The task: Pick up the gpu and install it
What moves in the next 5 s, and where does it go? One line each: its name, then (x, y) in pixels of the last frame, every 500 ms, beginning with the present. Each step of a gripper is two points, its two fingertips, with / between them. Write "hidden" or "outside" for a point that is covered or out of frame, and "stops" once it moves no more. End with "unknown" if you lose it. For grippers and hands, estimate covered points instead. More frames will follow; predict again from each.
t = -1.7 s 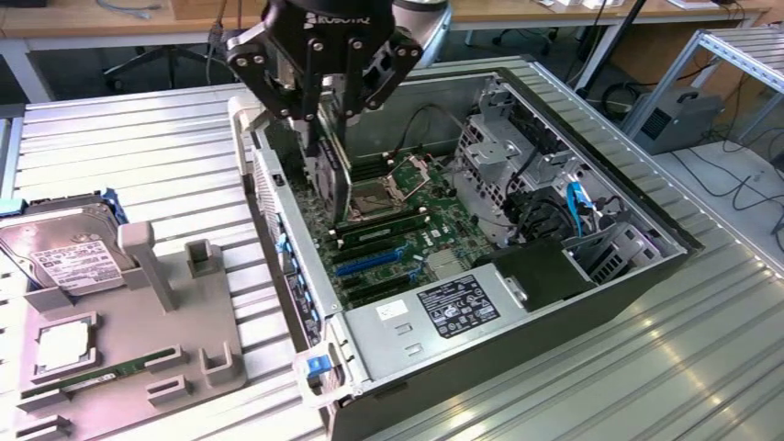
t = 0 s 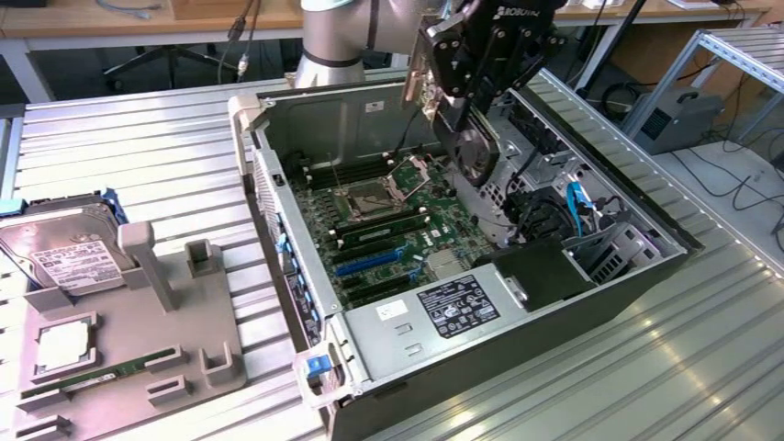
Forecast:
graphics card: (456, 126) (471, 122) (485, 117) (500, 112) (515, 108) (518, 107) (518, 107) (517, 106) (515, 106) stops
gripper: (474, 119)/(459, 121) (498, 115)/(483, 117) (520, 111)/(506, 113) (529, 107)/(515, 109) (539, 104)/(526, 106) stops

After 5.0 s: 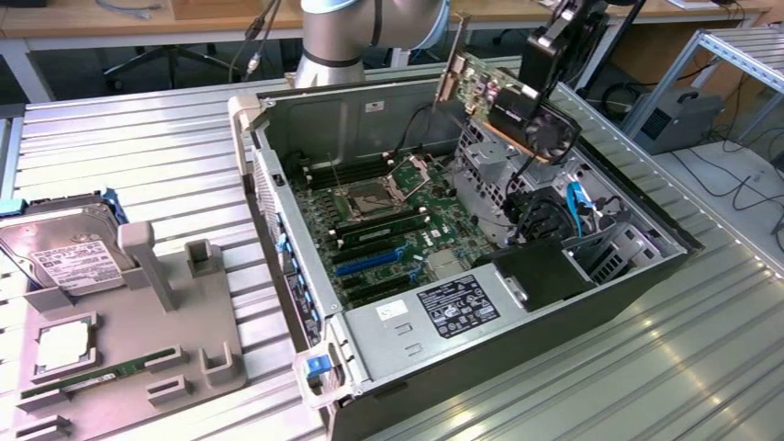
graphics card: (510, 107) (508, 108) (507, 109) (505, 110) (503, 113) (503, 115) (503, 116) (497, 113) (495, 115) (494, 119) (492, 124)
gripper: (535, 103)/(527, 109) (534, 103)/(528, 110) (533, 104)/(529, 112) (532, 104)/(530, 113) (530, 105)/(531, 115) (529, 106)/(533, 116) (528, 105)/(533, 116) (522, 100)/(528, 112) (521, 102)/(528, 113) stops

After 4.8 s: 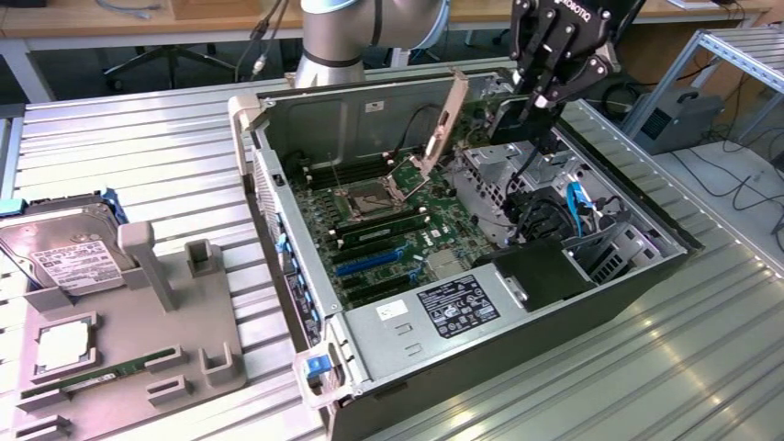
graphics card: (494, 121) (490, 127) (487, 132) (473, 141) (456, 151) (445, 159) (440, 166) (434, 174) (420, 179) (407, 191) (401, 202)
gripper: (519, 105)/(528, 116) (518, 108)/(528, 118) (513, 114)/(522, 125) (494, 125)/(502, 136) (475, 134)/(482, 146) (467, 140)/(475, 151) (463, 148)/(470, 160) (459, 153)/(466, 164) (445, 158)/(452, 169) (430, 169)/(436, 180) (423, 180)/(429, 191)

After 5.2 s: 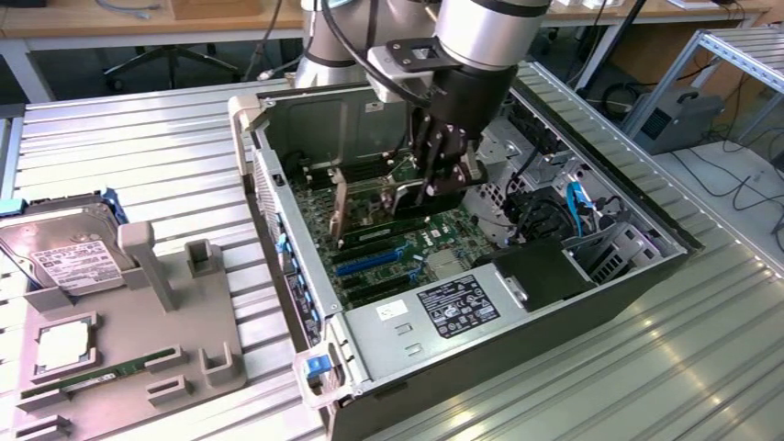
graphics card: (398, 206) (394, 211) (390, 216) (387, 220) (380, 226) (374, 232) (372, 236) (369, 241) stops
gripper: (420, 185)/(426, 197) (412, 195)/(418, 206) (411, 198)/(417, 210) (405, 201)/(412, 212) (399, 209)/(405, 220) (392, 216)/(398, 227) (389, 220)/(394, 231) (387, 223)/(392, 234) stops

